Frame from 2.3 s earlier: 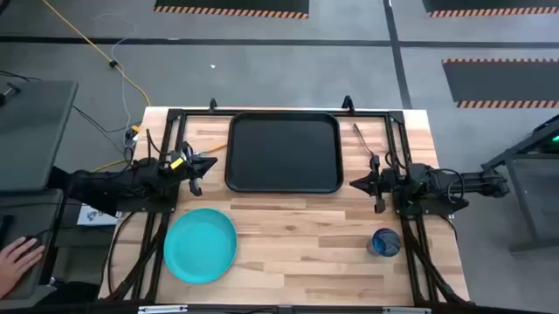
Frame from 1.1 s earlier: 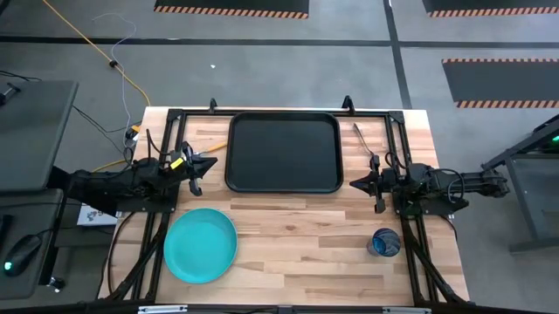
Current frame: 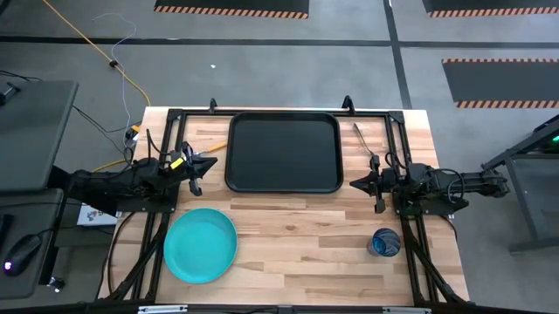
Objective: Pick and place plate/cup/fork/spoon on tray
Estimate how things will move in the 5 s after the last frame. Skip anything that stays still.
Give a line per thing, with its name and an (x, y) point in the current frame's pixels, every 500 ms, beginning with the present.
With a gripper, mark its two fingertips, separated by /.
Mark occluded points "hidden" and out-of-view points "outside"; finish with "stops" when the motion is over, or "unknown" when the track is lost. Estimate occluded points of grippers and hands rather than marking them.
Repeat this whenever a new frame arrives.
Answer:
robot's right gripper: (350, 184)/(350, 184) (350, 184)/(350, 184) (350, 184)/(350, 184) (350, 184)/(350, 184) (350, 184)/(350, 184) (350, 183)/(350, 183) (362, 152)/(362, 152) (354, 139)/(360, 137) (358, 140)/(364, 138) (360, 143)/(367, 140) (364, 141)/(366, 140)

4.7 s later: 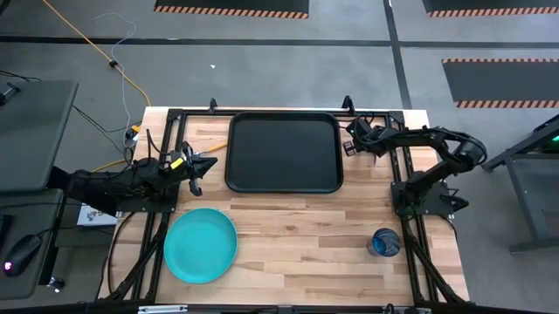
iridescent metal fork: (366, 144) hidden hidden (343, 164) (326, 170) (330, 162) (332, 158) (332, 157) hidden hidden hidden
robot's right gripper: (359, 143)/(365, 140) (366, 140)/(366, 140) (344, 134)/(344, 134) (325, 159)/(325, 159) (324, 173)/(324, 173) (332, 166)/(332, 166) (332, 160)/(332, 160) (331, 157)/(331, 157) (328, 149)/(328, 149) (319, 150)/(319, 150) (317, 153)/(317, 153)

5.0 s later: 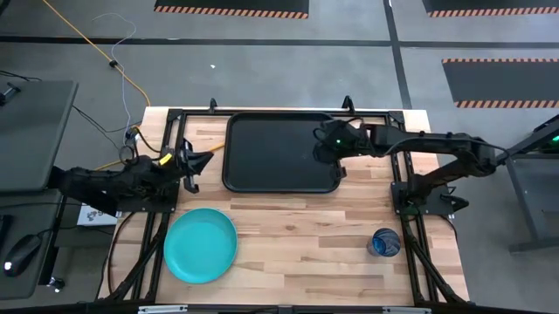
iridescent metal fork: hidden (292, 145) (282, 158) (275, 166) (273, 160) (272, 157) (277, 162) (282, 163) (287, 161) (300, 157) (314, 153)
robot's left gripper: (214, 154)/(214, 155) (241, 151)/(245, 161) (276, 159)/(278, 171) (281, 165)/(282, 176) (278, 166)/(279, 166) (257, 160)/(257, 160) (264, 169)/(264, 169) (269, 169)/(269, 169) (269, 170)/(269, 170) (270, 155)/(271, 160) (268, 163)/(269, 171)
robot's right gripper: (316, 153)/(316, 153) (289, 145)/(289, 145) (280, 164)/(280, 164) (276, 169)/(276, 169) (277, 164)/(277, 164) (289, 159)/(290, 150) (295, 168)/(296, 153) (295, 167)/(296, 154) (293, 161)/(293, 160) (308, 155)/(308, 155) (328, 154)/(328, 154)

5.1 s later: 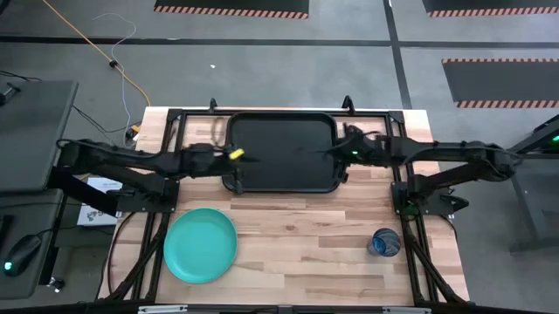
iridescent metal fork: (316, 152) (322, 126) (322, 127) (323, 130) (323, 130) (320, 129) (310, 131) (299, 136) (294, 136) stops
robot's left gripper: (263, 160)/(263, 168) (252, 148)/(254, 155) (255, 146)/(257, 153) (255, 147)/(257, 154) (256, 149)/(257, 156) (262, 148)/(264, 155) (291, 152)/(292, 158) (295, 144)/(296, 149) (305, 151)/(305, 157) (303, 143)/(303, 149) (303, 144)/(303, 150)
robot's right gripper: (329, 152)/(329, 152) (335, 136)/(335, 136) (330, 137)/(330, 137) (329, 140)/(329, 140) (330, 140)/(330, 140) (327, 140)/(327, 140) (320, 142)/(320, 142) (317, 149)/(317, 149) (313, 151)/(313, 151) stops

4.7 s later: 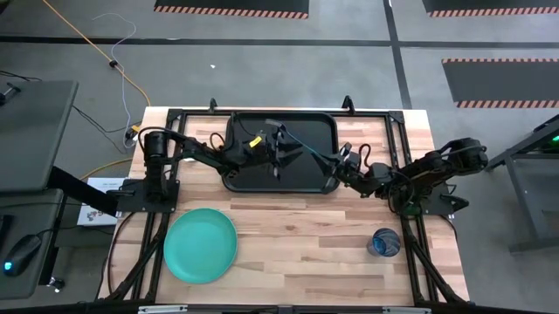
iridescent metal fork: (294, 138) (295, 140) (295, 146) (296, 148) (295, 143) (303, 147) (316, 153) (319, 156) stops
robot's left gripper: (303, 144)/(303, 150) (303, 144)/(303, 150) (303, 144)/(303, 151) (302, 144)/(302, 144) (302, 139)/(302, 139) (313, 144)/(313, 144) (324, 154)/(324, 155) (327, 159)/(327, 160) (323, 159)/(324, 160) (323, 158)/(324, 160) (320, 153)/(324, 159)
robot's right gripper: (313, 155)/(313, 155) (317, 155)/(317, 155) (312, 159)/(312, 159) (312, 159)/(312, 159) (313, 159)/(319, 151) (331, 155)/(340, 145) stops

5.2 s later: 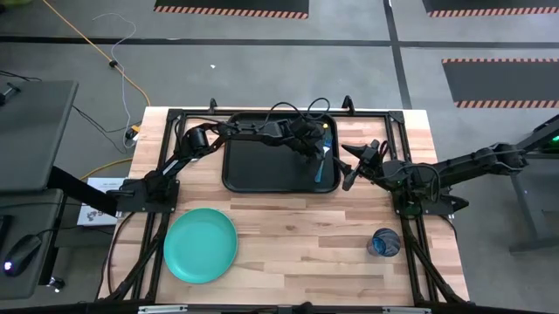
iridescent metal fork: (323, 159) (323, 159) (324, 170) (325, 172) (325, 172) (324, 171) stops
robot's left gripper: (319, 152)/(323, 159) (315, 163)/(315, 163) (317, 175)/(317, 175) (308, 155)/(308, 155) (292, 135)/(292, 135) (266, 139)/(266, 139) stops
robot's right gripper: (333, 157)/(341, 146) (333, 157)/(342, 146) (333, 157)/(342, 146) (343, 151)/(351, 145) (338, 149)/(338, 149) (341, 150)/(341, 150) (334, 145)/(334, 145) (333, 146)/(333, 146) (332, 145)/(332, 145) (328, 144)/(328, 144) (325, 143)/(325, 143)

